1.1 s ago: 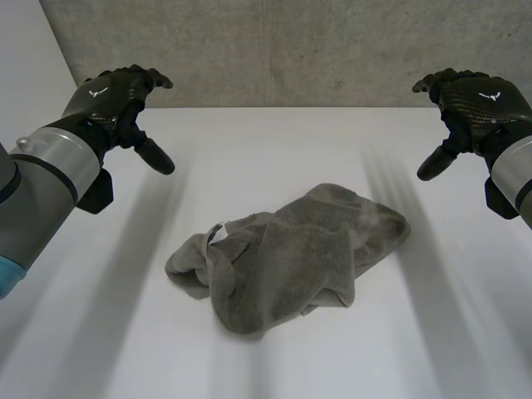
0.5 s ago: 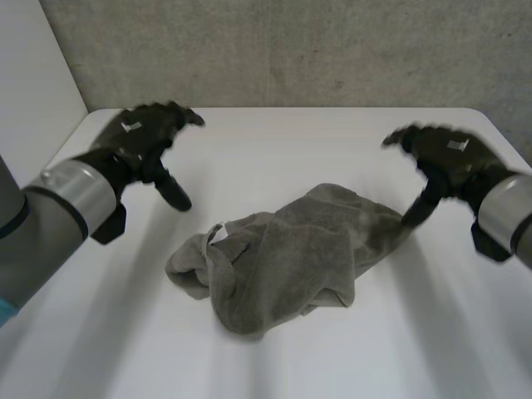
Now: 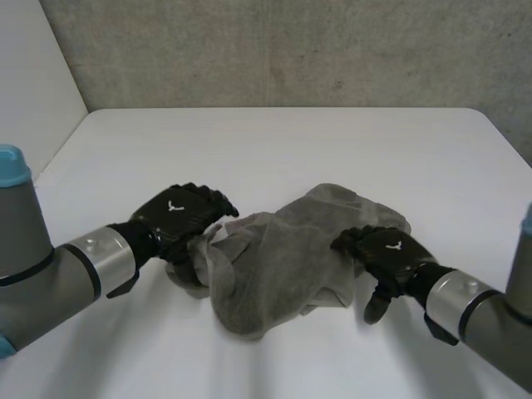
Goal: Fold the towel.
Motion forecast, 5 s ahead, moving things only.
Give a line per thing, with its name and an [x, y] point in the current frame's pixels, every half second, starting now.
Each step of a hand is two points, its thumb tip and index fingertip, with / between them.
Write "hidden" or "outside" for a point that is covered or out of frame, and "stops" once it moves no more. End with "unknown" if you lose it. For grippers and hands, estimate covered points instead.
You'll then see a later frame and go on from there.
gray towel: [287, 256] [285, 258] [278, 251] [278, 253] [265, 129] [260, 208] [255, 228] [252, 225] [250, 224] [250, 223] [257, 223]
left robot hand: [193, 280]/[236, 214] [191, 271]/[218, 242] [180, 256]/[199, 233] [180, 258]/[197, 233] [132, 97]/[147, 60] [149, 224]/[165, 193] [153, 247]/[167, 221] [147, 243]/[162, 218] [142, 244]/[156, 218] [137, 245]/[152, 219] [142, 250]/[158, 224]
right robot hand: [370, 319]/[333, 246] [342, 289]/[317, 255] [348, 265]/[340, 223] [338, 281]/[328, 254] [399, 51]/[387, 42] [377, 211]/[358, 192] [378, 256]/[360, 210] [381, 250]/[369, 202] [382, 244]/[376, 200] [378, 241]/[373, 207] [394, 232]/[381, 212]

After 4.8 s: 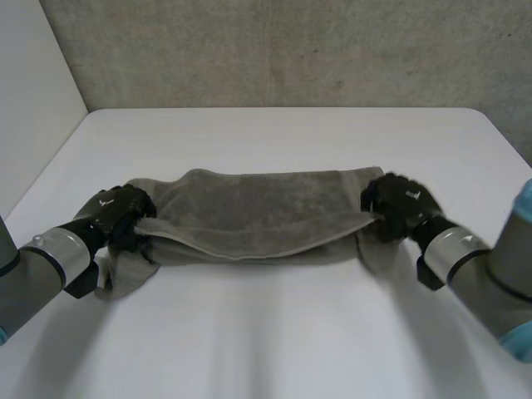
gray towel: [251, 223] [266, 223] [265, 226] [263, 230] [260, 234] [258, 237] [253, 233] [253, 234] [246, 215] [250, 222] [258, 220]
left robot hand: [136, 246]/[151, 219] [150, 257]/[169, 230] [151, 271]/[172, 240] [140, 276]/[160, 243] [125, 270]/[145, 240] [115, 259]/[135, 237] [76, 216]/[93, 195] [70, 230]/[89, 212] [55, 212]/[74, 189] [78, 213]/[95, 192] [64, 205]/[80, 185]
right robot hand: [377, 232]/[366, 210] [418, 232]/[404, 215] [420, 233]/[406, 217] [420, 234]/[406, 219] [422, 241]/[406, 225] [426, 252]/[407, 235] [417, 258]/[403, 242] [428, 271]/[411, 252] [471, 185]/[455, 174] [464, 196]/[448, 183] [469, 191]/[452, 176]

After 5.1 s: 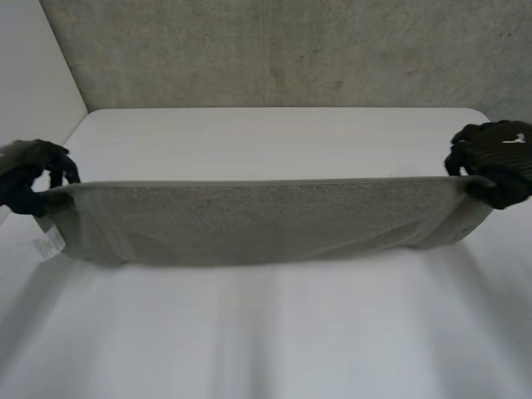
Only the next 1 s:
left robot hand: [60, 203]/[75, 183] [101, 204]/[106, 185] [106, 197]/[111, 178]
right robot hand: [471, 189]/[454, 174] [405, 182]/[387, 165] [391, 189]/[373, 167]

